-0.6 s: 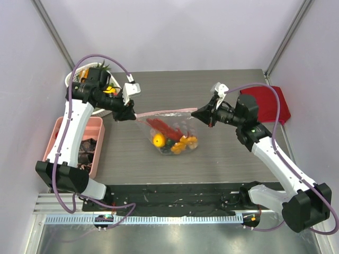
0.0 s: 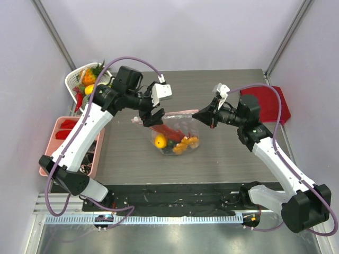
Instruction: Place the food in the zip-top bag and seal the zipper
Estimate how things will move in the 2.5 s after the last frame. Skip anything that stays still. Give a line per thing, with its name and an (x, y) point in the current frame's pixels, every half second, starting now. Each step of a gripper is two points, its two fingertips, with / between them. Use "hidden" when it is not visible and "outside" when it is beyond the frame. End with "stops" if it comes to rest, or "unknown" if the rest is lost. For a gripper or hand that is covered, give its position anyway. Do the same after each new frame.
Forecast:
clear zip-top bag of toy food: (171, 132) (174, 126) (181, 79) (181, 92) (179, 95) (179, 96)
robot's left gripper: (160, 106)/(163, 123) (172, 108)/(172, 108) (176, 62)/(176, 62) (177, 103)/(179, 108) (171, 89)/(182, 100) (110, 102)/(126, 101)
robot's right gripper: (194, 114)/(194, 114) (193, 114)/(197, 110) (200, 104)/(214, 99) (203, 103)/(218, 100) (207, 110)/(222, 108) (214, 119)/(231, 117)

